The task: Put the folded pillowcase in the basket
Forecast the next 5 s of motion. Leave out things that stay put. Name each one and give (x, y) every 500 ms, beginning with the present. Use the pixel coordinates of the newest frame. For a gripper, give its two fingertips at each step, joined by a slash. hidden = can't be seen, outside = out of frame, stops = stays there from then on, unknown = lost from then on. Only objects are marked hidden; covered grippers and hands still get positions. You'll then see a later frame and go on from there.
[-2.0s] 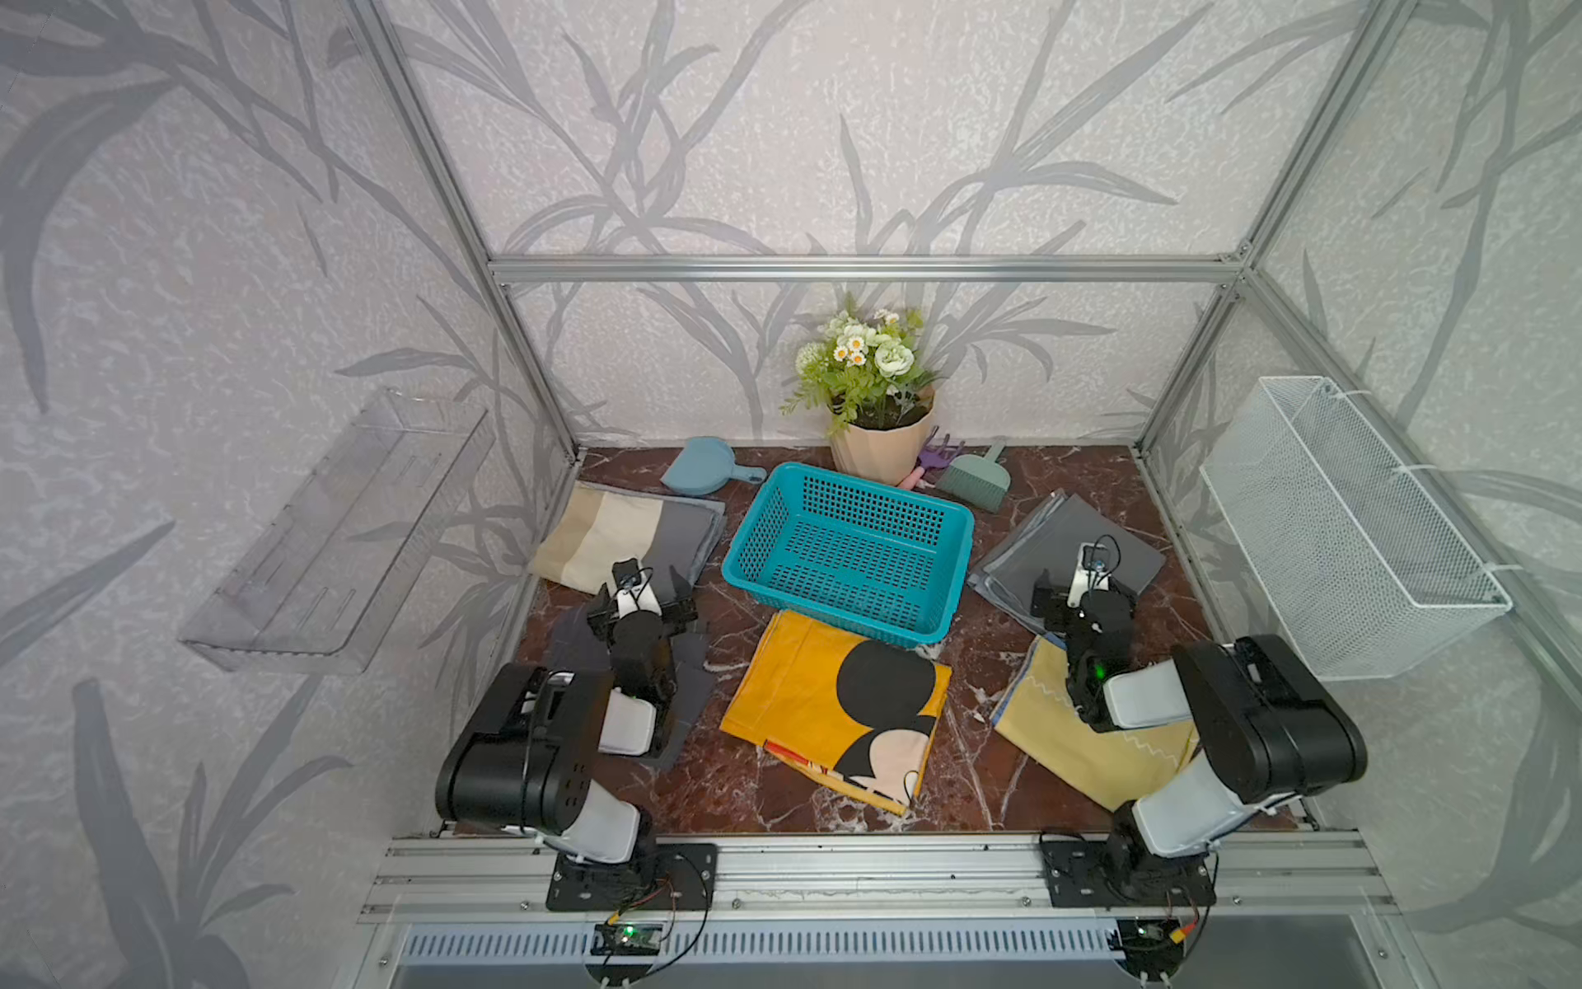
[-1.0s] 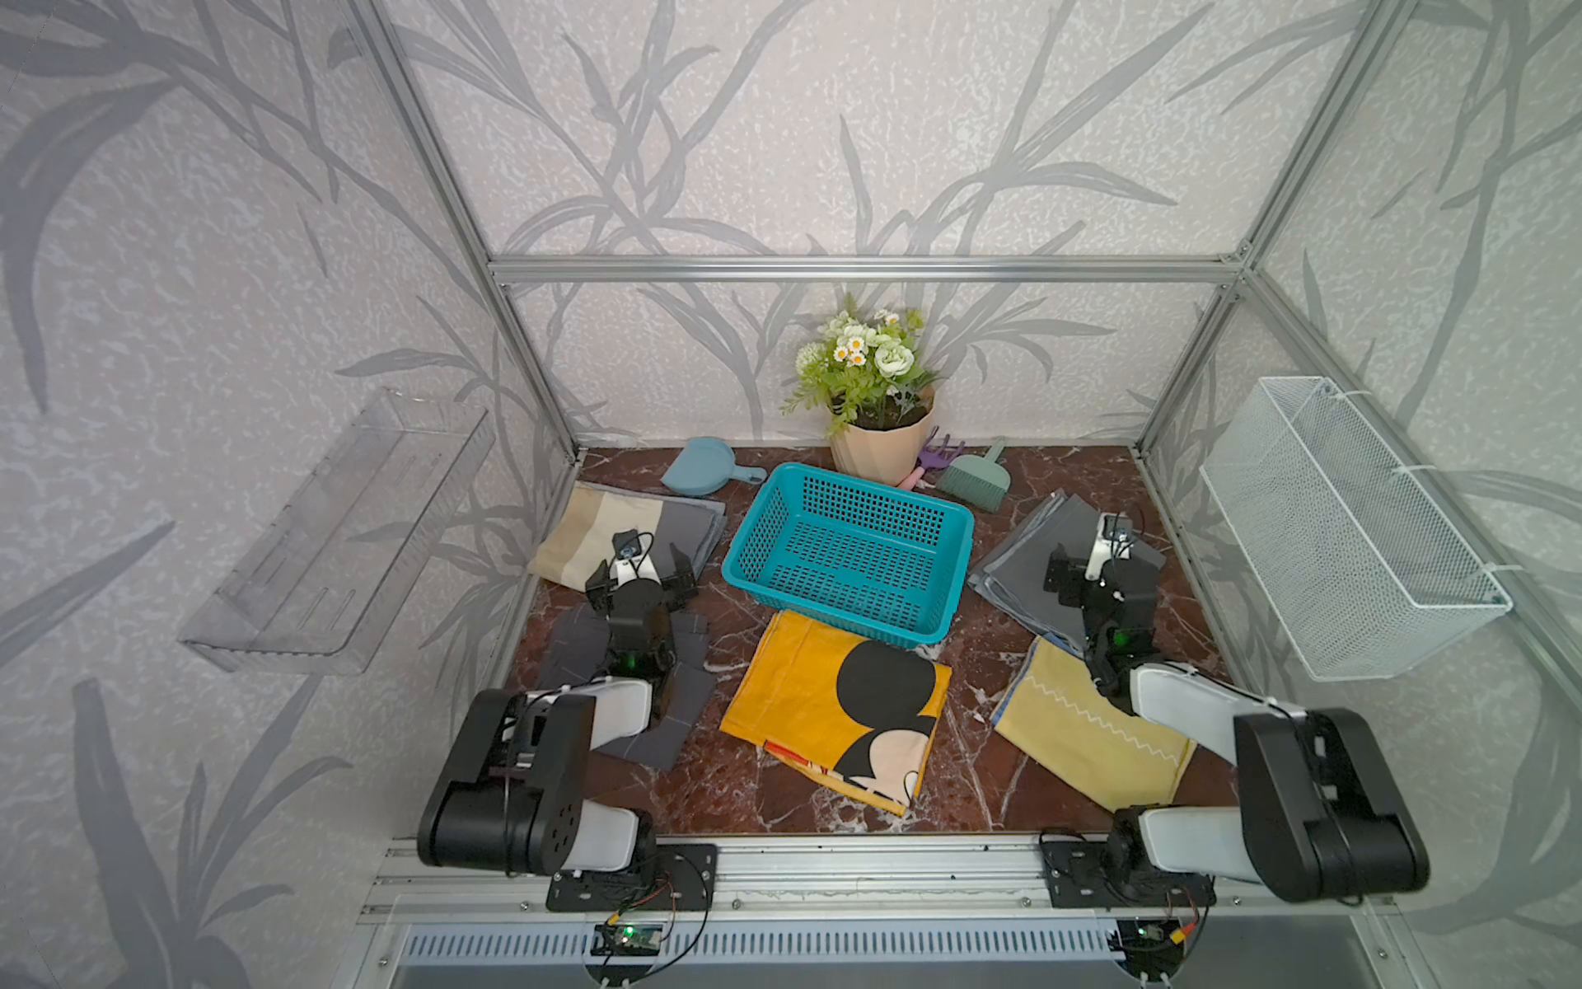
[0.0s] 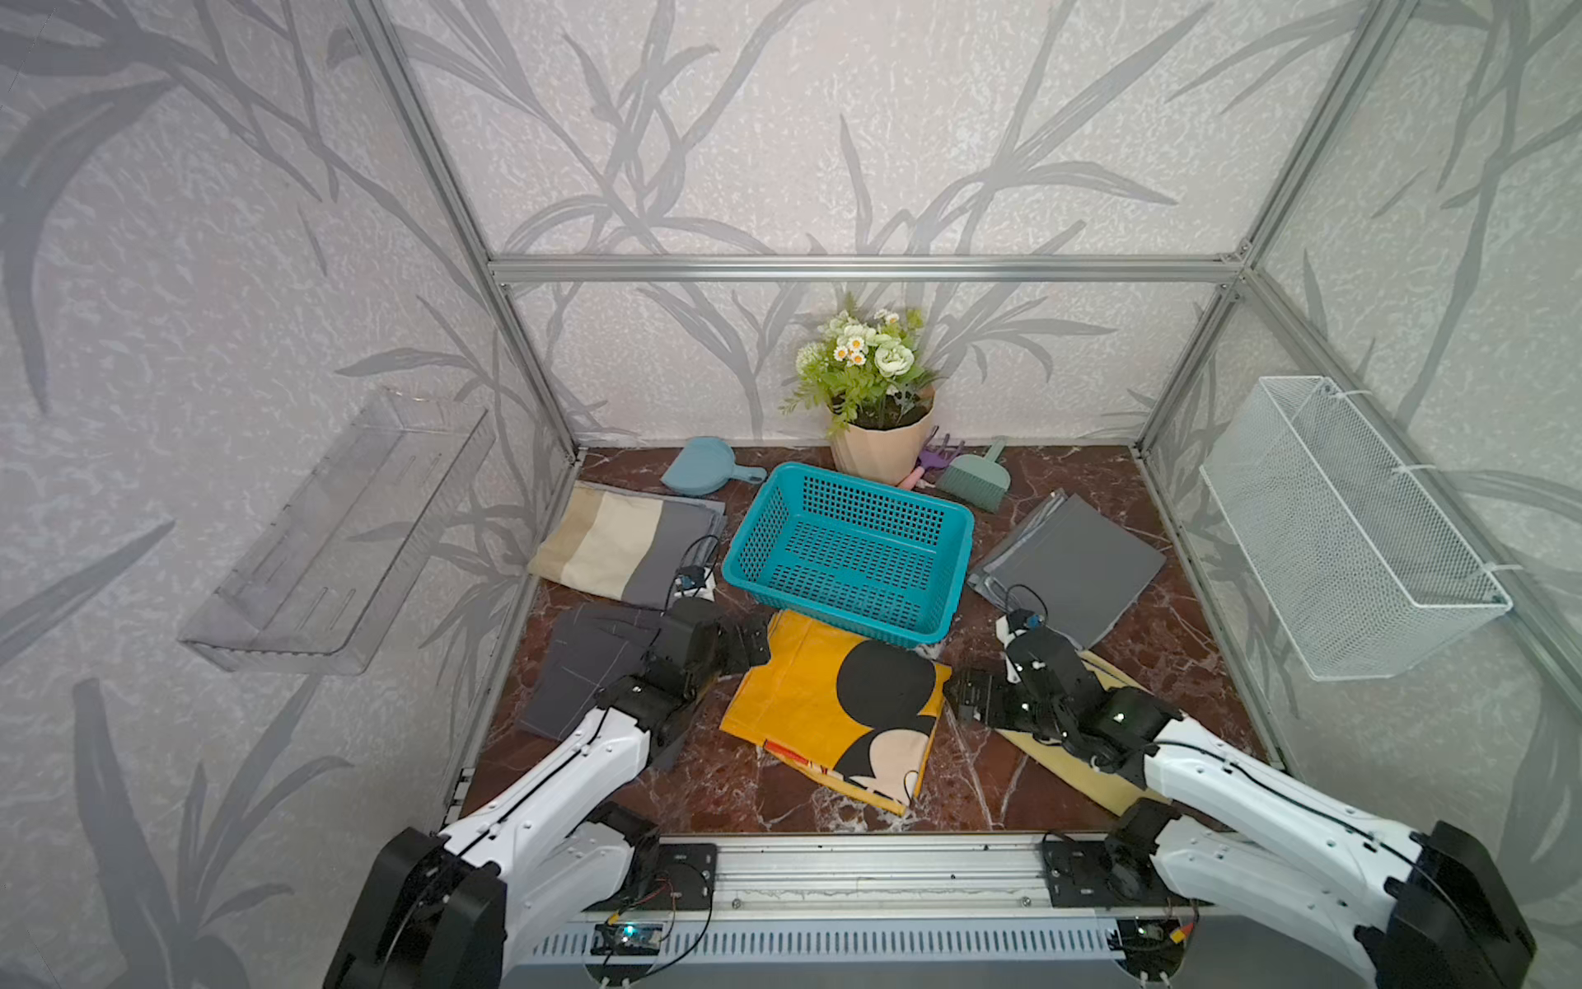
orange cartoon-print pillowcase: (835, 707) (835, 707) (837, 709) (844, 711) (853, 710) (857, 712) (844, 654) (838, 628) (843, 556) (858, 514) (855, 500)
robot's left gripper: (704, 631)/(764, 620) (725, 681)/(782, 672) (747, 684)/(778, 680) (768, 690)/(770, 690) (784, 660)/(786, 660) (764, 643)/(810, 644) (773, 628)/(824, 632) (787, 597)/(809, 610) (803, 571)/(810, 588) (792, 538)/(787, 551) (806, 547)/(797, 546)
robot's right gripper: (945, 688)/(1000, 697) (908, 703)/(959, 717) (896, 708)/(930, 718) (923, 721)/(926, 722) (919, 700)/(922, 700) (888, 670)/(891, 669) (841, 618)/(844, 616) (840, 585)/(843, 583) (837, 510)/(840, 507) (860, 458)/(862, 456) (871, 432)/(873, 431)

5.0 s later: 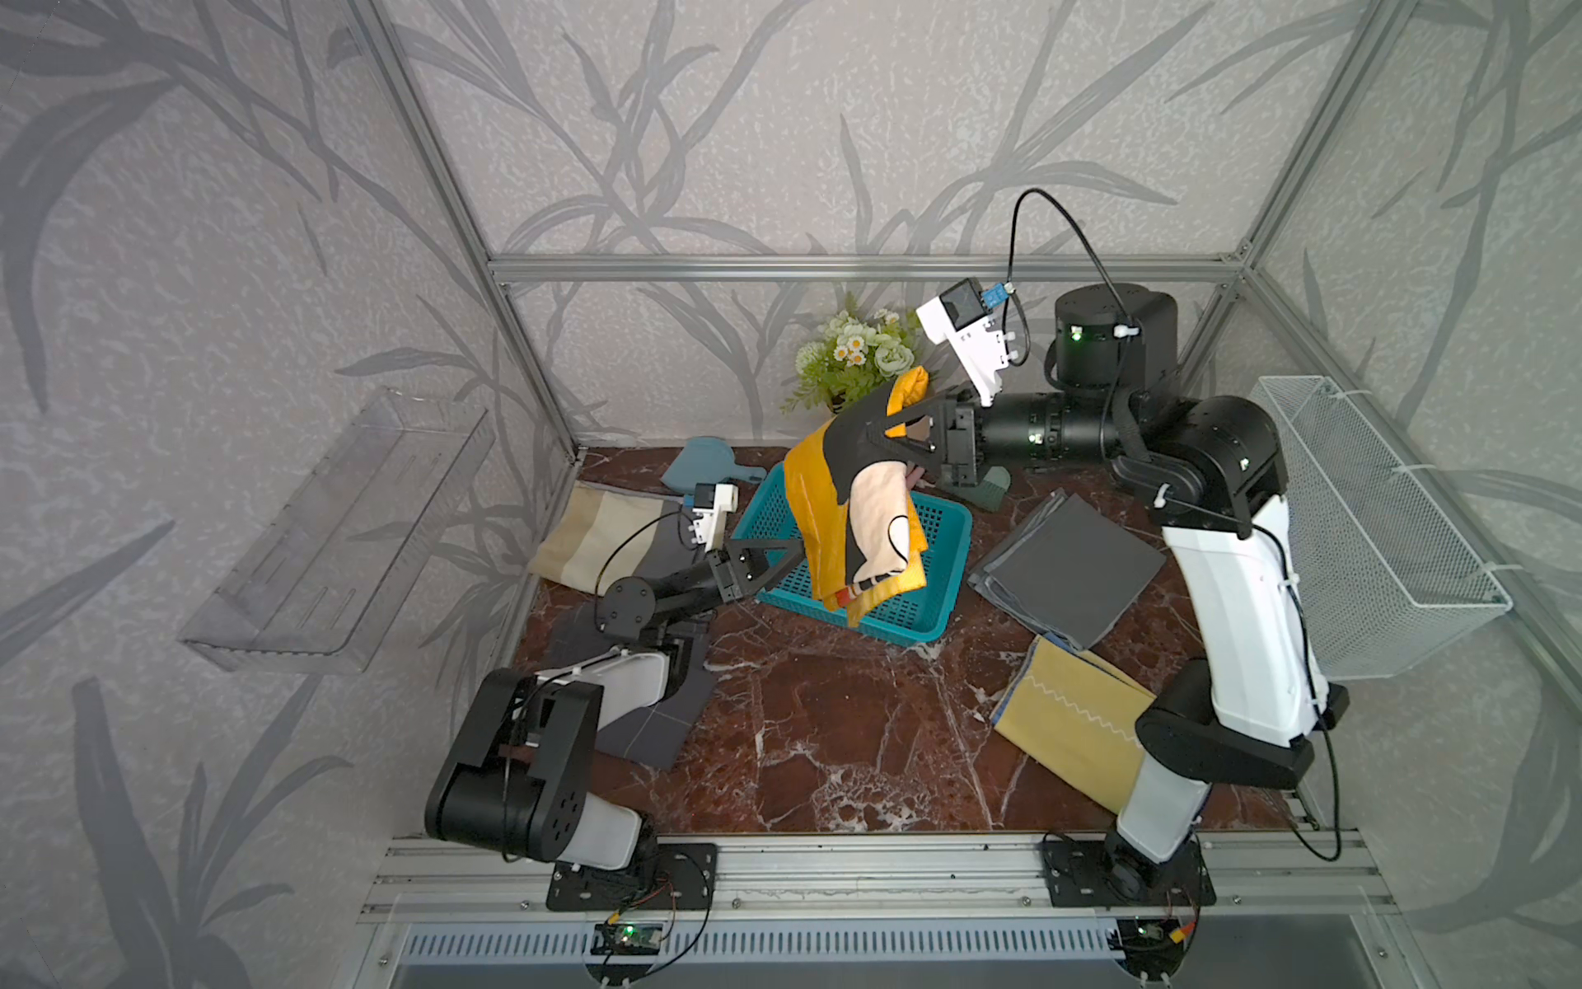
orange cartoon-print pillowcase: (855, 499) (847, 502) (843, 517) (850, 518) (861, 521) (852, 535) (847, 562) (833, 566) stops
robot's left gripper: (808, 548)/(800, 547) (830, 555)/(821, 557) (838, 551)/(836, 552) (820, 512)/(821, 512) (816, 523)/(817, 522) (805, 524)/(807, 522) (784, 540)/(802, 532) (769, 502)/(805, 486) (778, 517)/(820, 503) (834, 582)/(880, 581) (824, 599)/(873, 598)
robot's right gripper: (870, 432)/(873, 431) (858, 432)/(860, 431) (865, 443)/(867, 442) (909, 474)/(912, 474) (921, 468)/(923, 468) (920, 504)/(923, 504) (900, 529)/(936, 535) (899, 518)/(958, 520) (998, 559)/(1066, 570) (1002, 686)/(1058, 701) (994, 709)/(1022, 718)

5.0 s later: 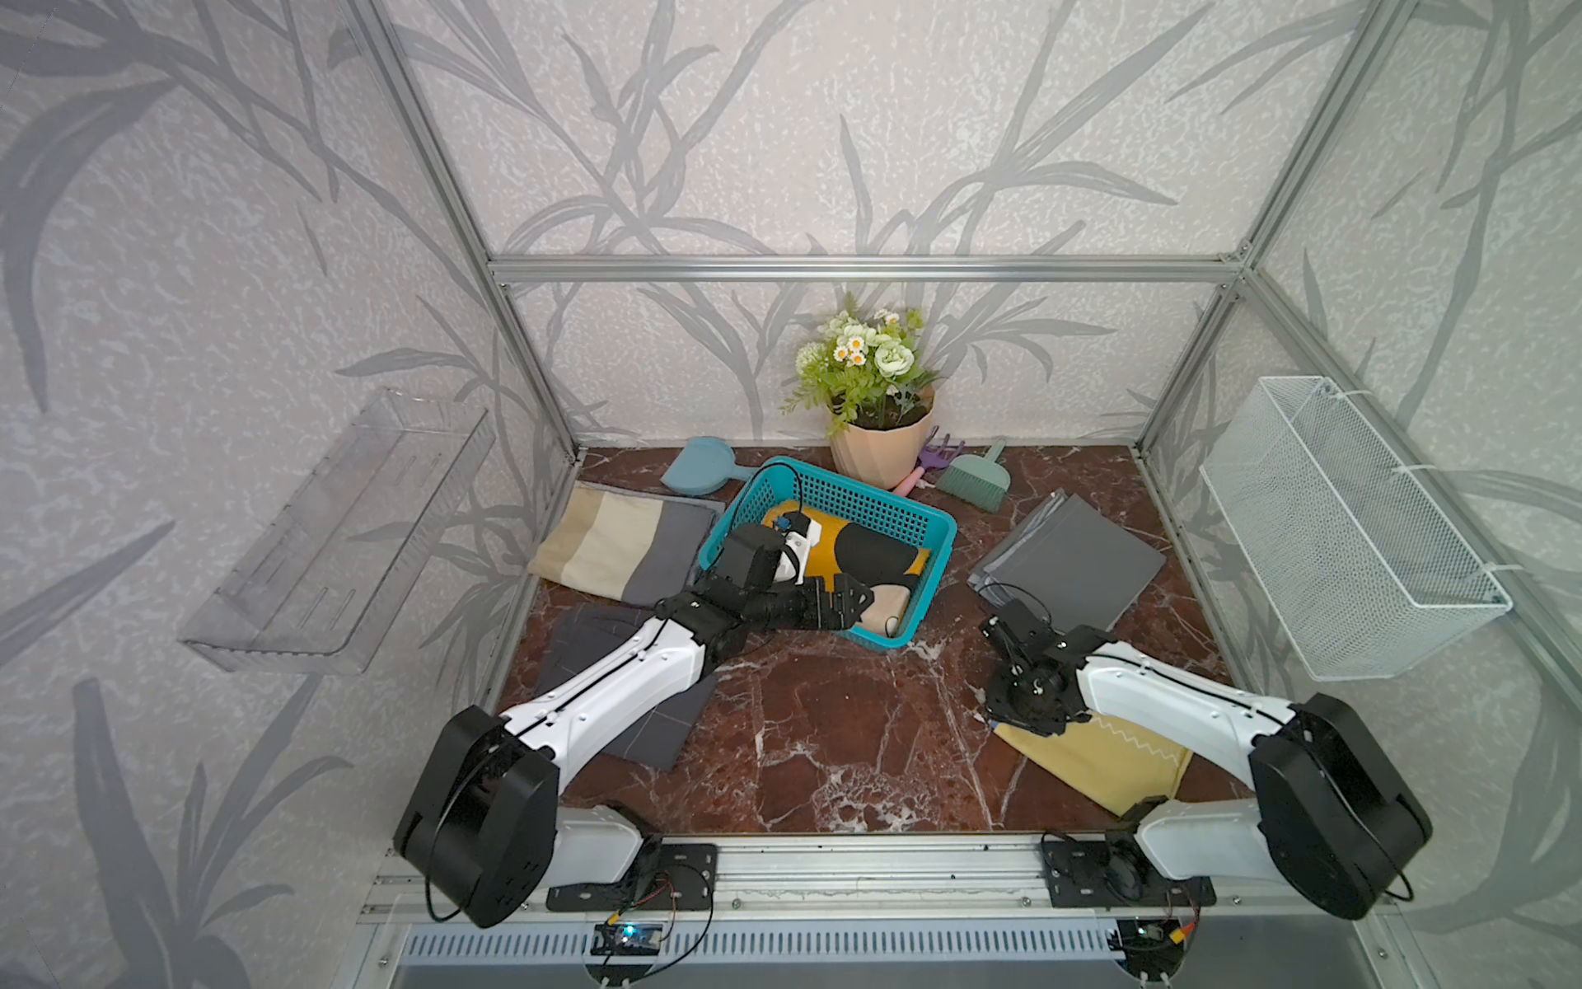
pale yellow pillowcase: (1093, 729) (1029, 732) (932, 734) (932, 734) (932, 734) (931, 735) (928, 736) (939, 725) (966, 667) (914, 564) (865, 536)
robot's left gripper: (823, 598)/(872, 598) (810, 596)/(862, 595) (778, 602)/(833, 600) (826, 669)/(874, 677) (824, 725)/(873, 729) (847, 730)/(894, 737) (862, 743)/(863, 743) (876, 740)/(878, 741) (932, 672)/(935, 673) (859, 542)/(862, 542) (812, 512)/(815, 513)
robot's right gripper: (995, 711)/(1020, 719) (937, 736)/(941, 736) (844, 747)/(902, 742) (992, 689)/(1052, 718) (981, 715)/(1036, 740) (962, 715)/(1008, 739) (971, 738)/(983, 744) (967, 730)/(973, 732) (985, 663)/(991, 665) (957, 570)/(962, 570) (902, 542)/(907, 543)

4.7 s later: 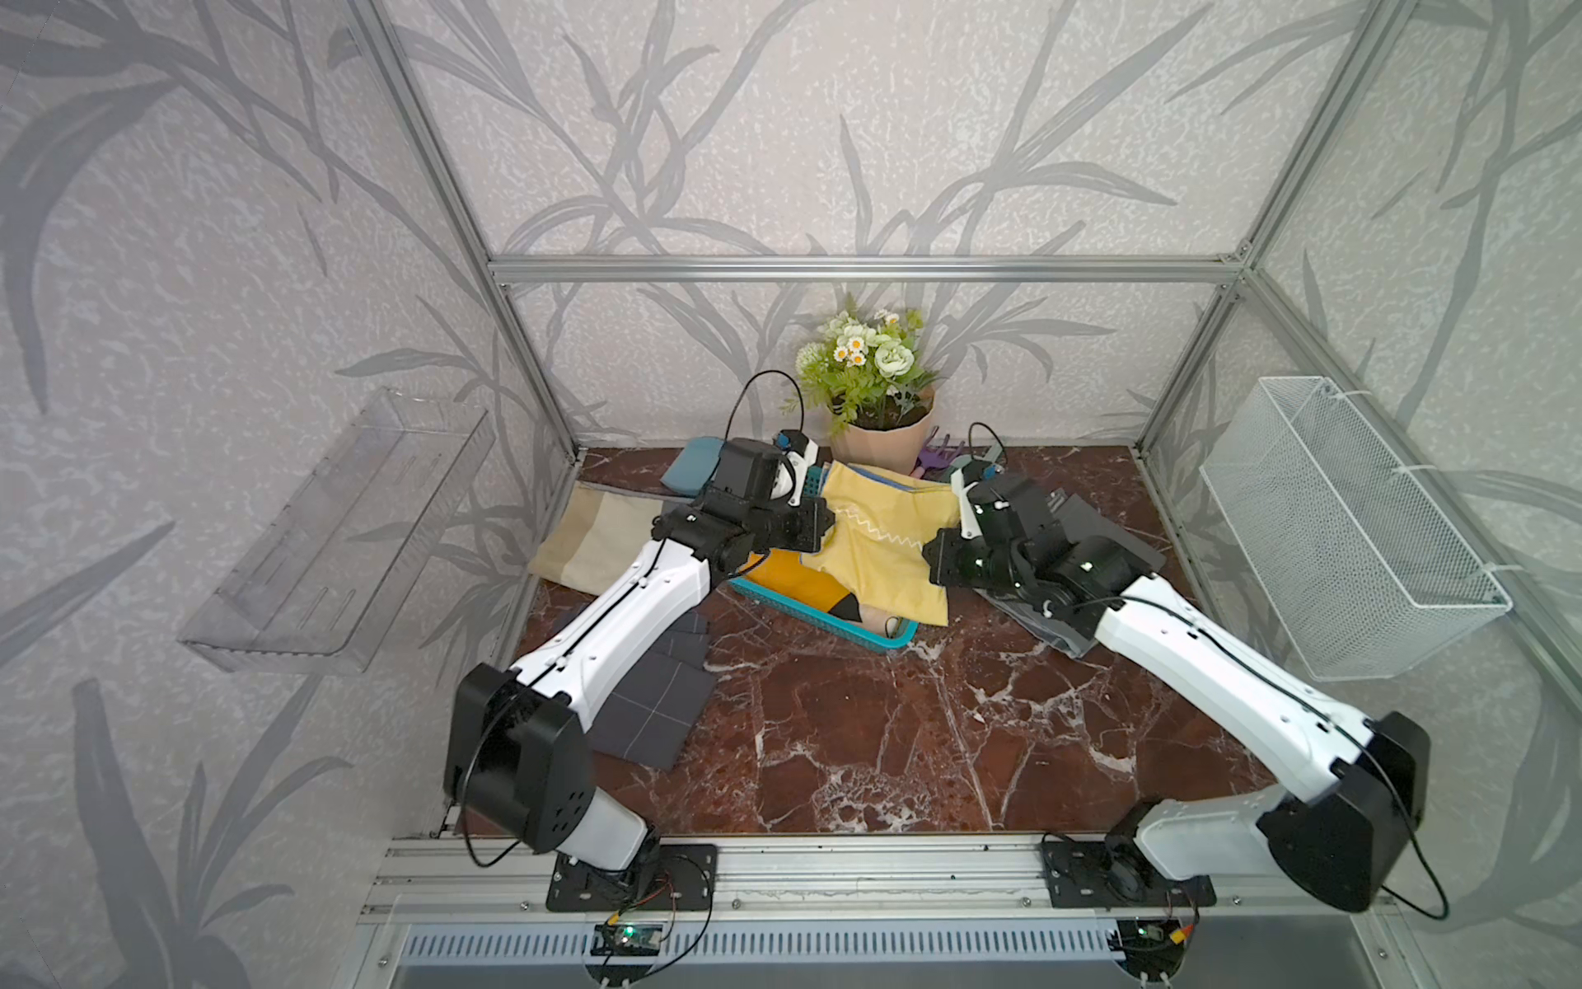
orange cartoon-print pillowcase: (833, 566) (833, 566) (833, 566) (833, 566) (833, 566) (835, 572) (852, 559) (865, 548) stops
pale yellow pillowcase: (880, 539) (855, 534) (848, 555) (847, 564) (848, 564) (852, 568) (868, 553) (880, 542) stops
plain gray pillowcase: (1068, 571) (1068, 571) (1068, 571) (1068, 571) (1068, 571) (1068, 571) (1068, 571) (1068, 571) (1068, 571) (1051, 611) (994, 676)
teal plastic basket: (828, 551) (828, 551) (828, 551) (828, 551) (828, 551) (832, 557) (851, 545) (864, 533) stops
robot's left gripper: (830, 517)/(832, 518) (807, 509)/(810, 509) (752, 523)/(794, 524) (742, 497)/(789, 495) (752, 545)/(799, 542) (753, 554)/(800, 551) (752, 566)/(800, 562) (767, 567)/(815, 564) (795, 573)/(844, 574) (789, 577)/(839, 579) (785, 593)/(836, 592)
robot's right gripper: (926, 550)/(932, 551) (894, 541)/(899, 542) (870, 551)/(912, 557) (908, 518)/(952, 524) (923, 570)/(951, 573) (932, 569)/(945, 572) (959, 530)/(971, 532) (977, 546)/(1037, 555) (1041, 607)/(1093, 627) (1050, 647)/(1057, 650) (984, 753)/(996, 756)

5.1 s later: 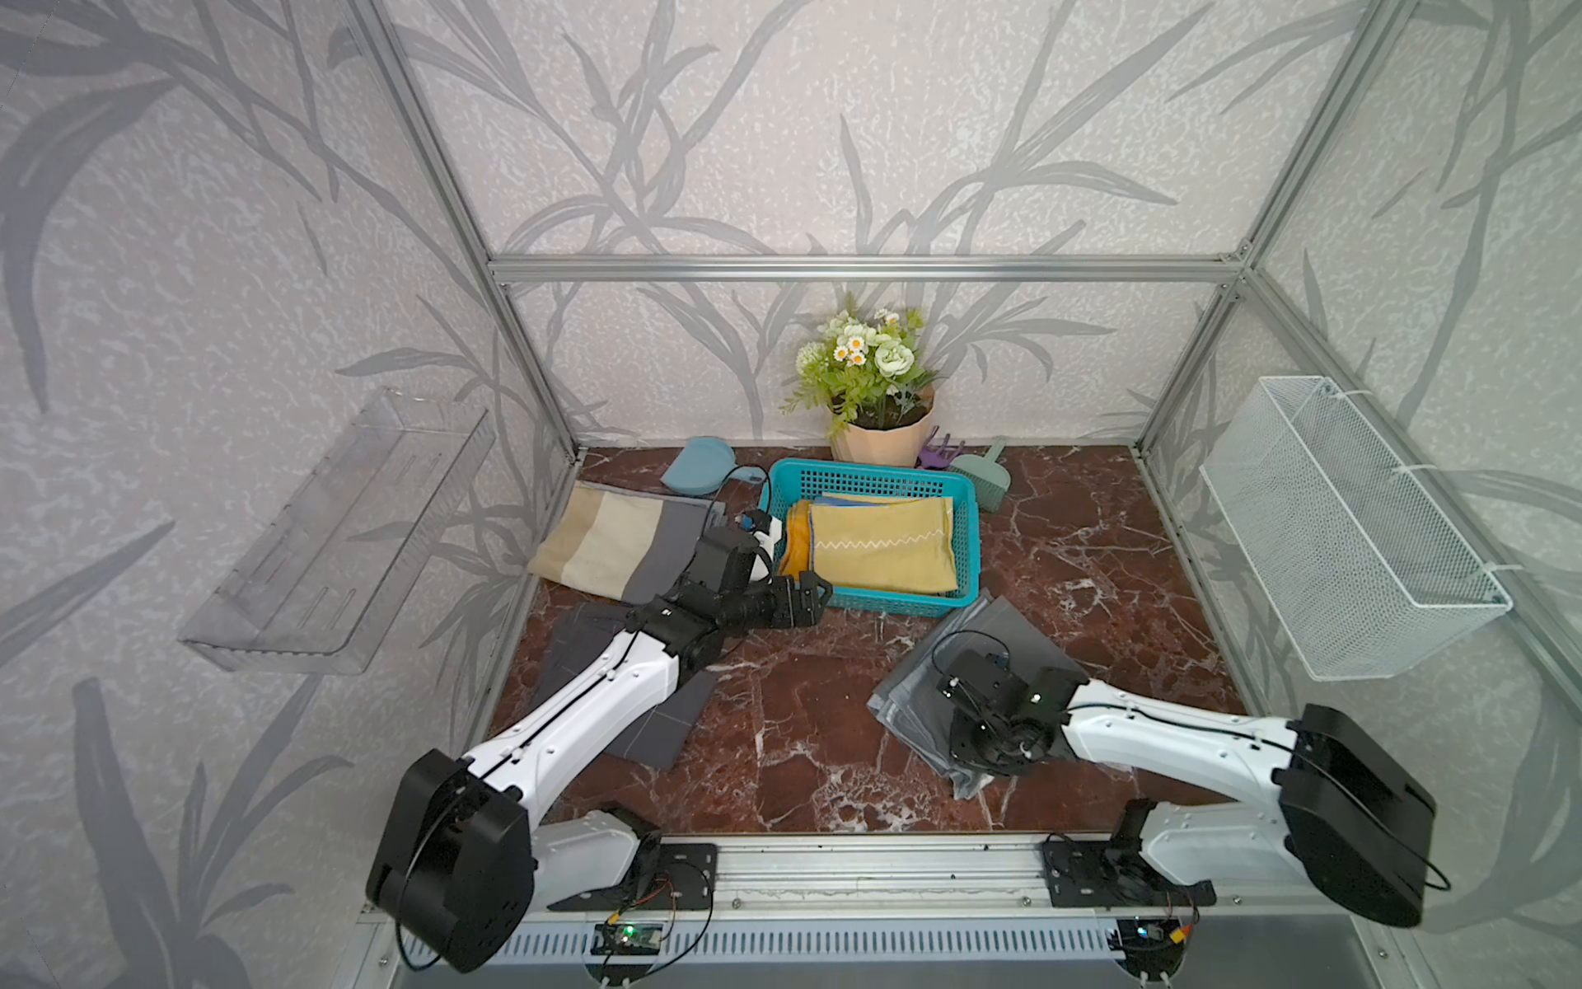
plain gray pillowcase: (976, 692) (937, 685) (937, 685) (937, 685) (937, 685) (933, 687) (926, 689) (922, 700) (939, 675) (947, 613) (910, 556)
robot's left gripper: (779, 592)/(831, 590) (759, 583)/(814, 579) (799, 668)/(850, 667) (825, 709)/(872, 706) (843, 712)/(890, 712) (850, 715)/(876, 715) (853, 721)/(854, 721) (854, 708)/(855, 708) (878, 668)/(880, 668) (893, 613)/(895, 613) (854, 537)/(856, 538)
robot's right gripper: (960, 754)/(973, 758) (825, 724)/(882, 737) (982, 644)/(1043, 669) (987, 670)/(1044, 693) (976, 685)/(1030, 708) (965, 685)/(1007, 706) (986, 708)/(989, 710) (982, 715)/(986, 716) (986, 679)/(990, 680) (979, 617)/(984, 618) (947, 551)/(951, 551)

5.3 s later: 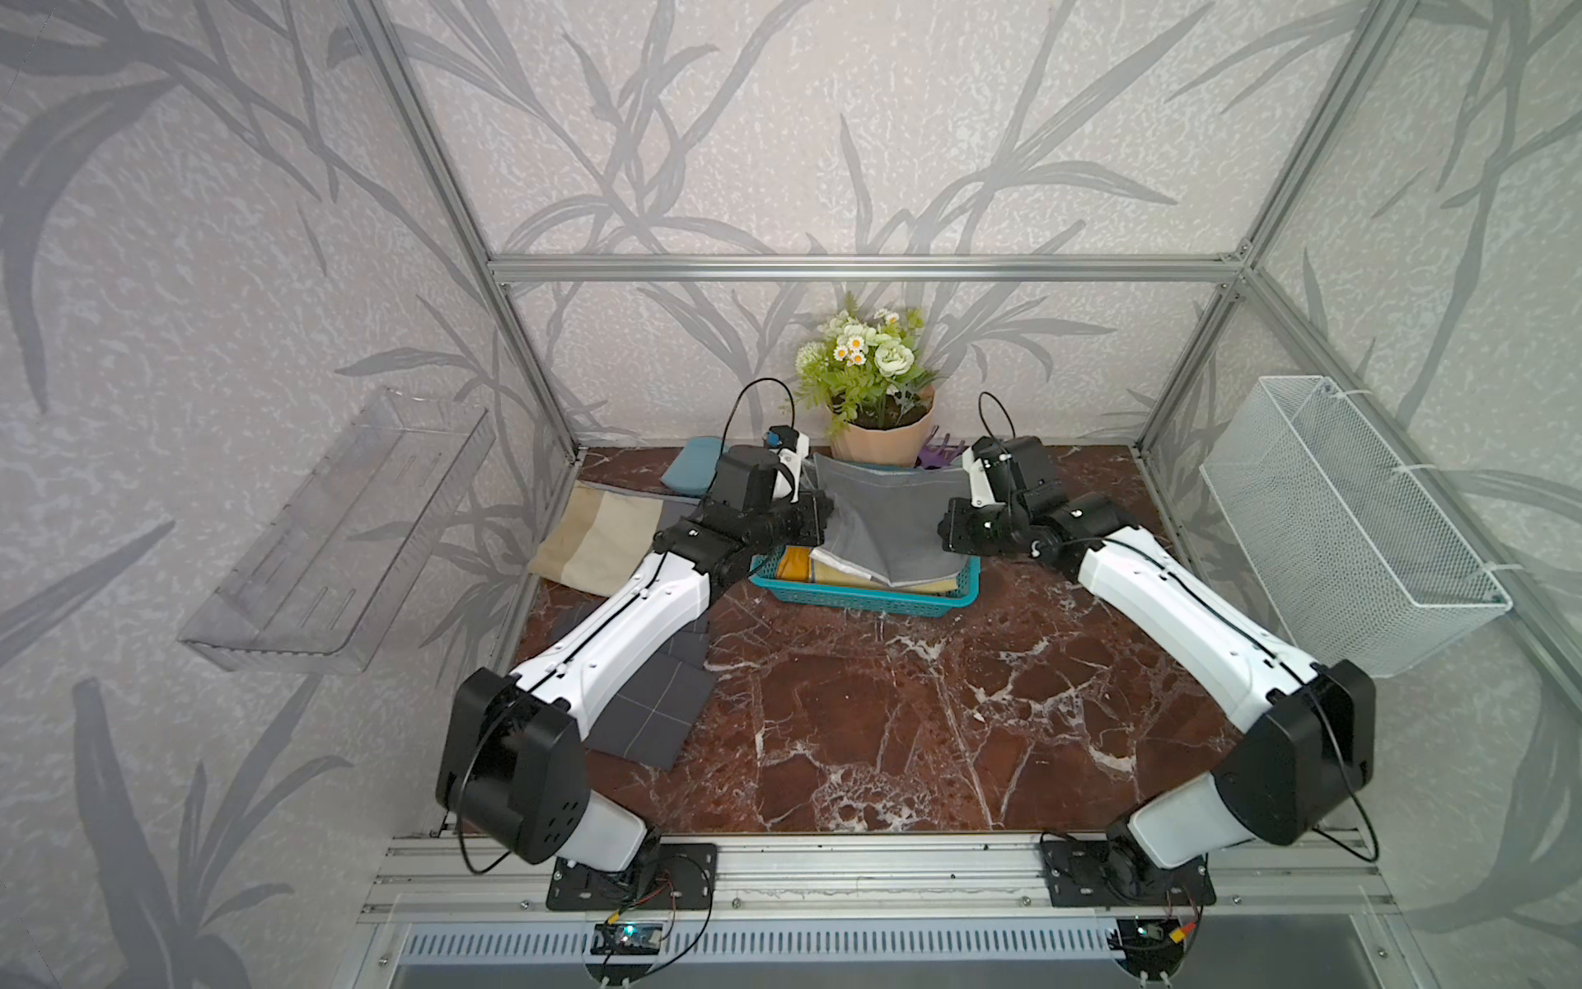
plain gray pillowcase: (887, 522) (875, 534) (866, 544) stops
dark gray checked pillowcase: (618, 685) (618, 685) (618, 685) (618, 685) (618, 685) (618, 685) (618, 685) (618, 685) (619, 685) (653, 694) (682, 702)
robot's left gripper: (829, 505)/(831, 505) (816, 531)/(818, 531) (772, 516)/(812, 513) (839, 513)/(840, 513) (812, 550)/(813, 550) (793, 520)/(815, 516) (710, 486)/(762, 474) (600, 504)/(658, 478) (616, 528)/(673, 504) (616, 528)/(672, 504) (640, 546)/(692, 524)
robot's right gripper: (939, 529)/(943, 530) (908, 544)/(942, 549) (903, 523)/(947, 526) (906, 534)/(908, 534) (917, 556)/(918, 556) (899, 535)/(942, 535) (835, 589)/(890, 576) (706, 692)/(757, 673) (663, 693)/(712, 674) (691, 693)/(694, 692) (825, 730)/(827, 728)

